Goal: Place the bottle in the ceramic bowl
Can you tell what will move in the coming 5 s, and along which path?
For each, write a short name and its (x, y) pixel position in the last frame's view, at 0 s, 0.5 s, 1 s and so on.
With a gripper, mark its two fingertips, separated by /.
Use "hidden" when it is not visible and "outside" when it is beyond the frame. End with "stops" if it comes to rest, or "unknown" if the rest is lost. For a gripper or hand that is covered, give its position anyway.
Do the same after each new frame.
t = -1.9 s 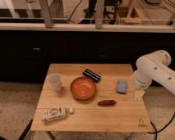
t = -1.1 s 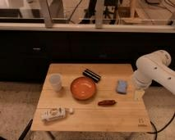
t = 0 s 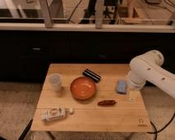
robot's right gripper: (131, 102)/(126, 82) (119, 102)/(114, 82) (109, 104)/(105, 84) (99, 110)/(95, 89) (95, 113)/(91, 92) (88, 117)/(84, 96) (83, 119)/(80, 98) (80, 121)/(77, 101) (79, 123)/(77, 103) (77, 124)/(75, 104) (76, 125)/(75, 106)

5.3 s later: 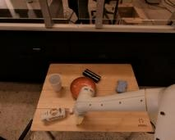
robot's right gripper: (76, 121)/(75, 110) (75, 116)/(75, 115) (75, 116)/(75, 114) (79, 111)/(79, 110) (80, 110)/(80, 107) (81, 117)/(81, 101) (81, 117)/(81, 101) (79, 115)/(79, 102) (78, 117)/(79, 100) (73, 120)/(74, 101) (74, 116)/(74, 103)

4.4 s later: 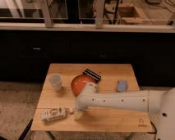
robot's right gripper: (74, 120)/(75, 101) (74, 117)/(75, 103) (72, 115)/(73, 106) (74, 108)/(74, 105) (73, 109)/(74, 102) (75, 115)/(77, 97) (72, 116)/(76, 98) (67, 118)/(70, 99) (64, 120)/(67, 101) (62, 120)/(66, 102) (62, 119)/(64, 104)

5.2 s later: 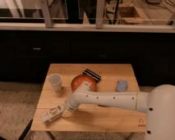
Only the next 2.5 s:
white labelled plastic bottle: (55, 113) (53, 108) (55, 105) (56, 103) stops
robot's right gripper: (61, 118)/(64, 105) (63, 110)/(63, 107) (63, 107)/(64, 105) (66, 104)/(66, 103) (66, 106)/(68, 101) (66, 111)/(70, 97)

